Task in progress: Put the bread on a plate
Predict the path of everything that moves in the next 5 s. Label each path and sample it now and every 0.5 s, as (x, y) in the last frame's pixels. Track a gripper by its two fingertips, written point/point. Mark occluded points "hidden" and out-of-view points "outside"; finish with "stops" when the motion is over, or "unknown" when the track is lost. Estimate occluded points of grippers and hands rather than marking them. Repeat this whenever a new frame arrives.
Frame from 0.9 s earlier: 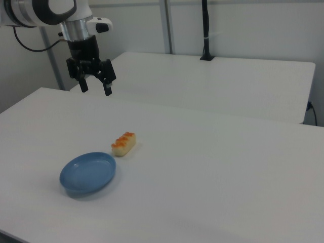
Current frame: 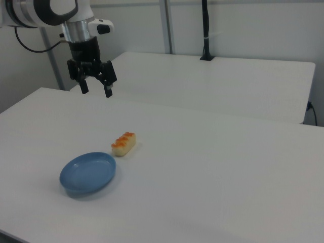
toasted bread roll: (124, 144) (124, 144) (124, 144) (124, 144) (124, 144) (124, 144) (123, 143) (123, 143) (117, 146) (105, 156) (92, 165)
gripper: (109, 96)/(88, 93) (114, 98)/(93, 95) (124, 105)/(103, 103) (128, 116)/(107, 114) (134, 127)/(114, 125) (132, 137)/(115, 133) (130, 142)/(116, 140) (133, 143)/(116, 139) (129, 147)/(121, 145) (121, 142)/(114, 140) (94, 164)/(86, 163)

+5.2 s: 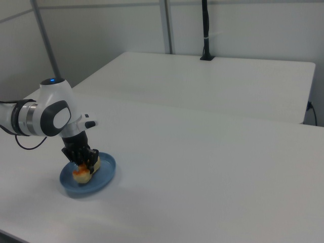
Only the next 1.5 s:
gripper: (92, 172)/(84, 170) (97, 170)/(81, 167) (100, 140)/(80, 137) (102, 104)/(81, 101)

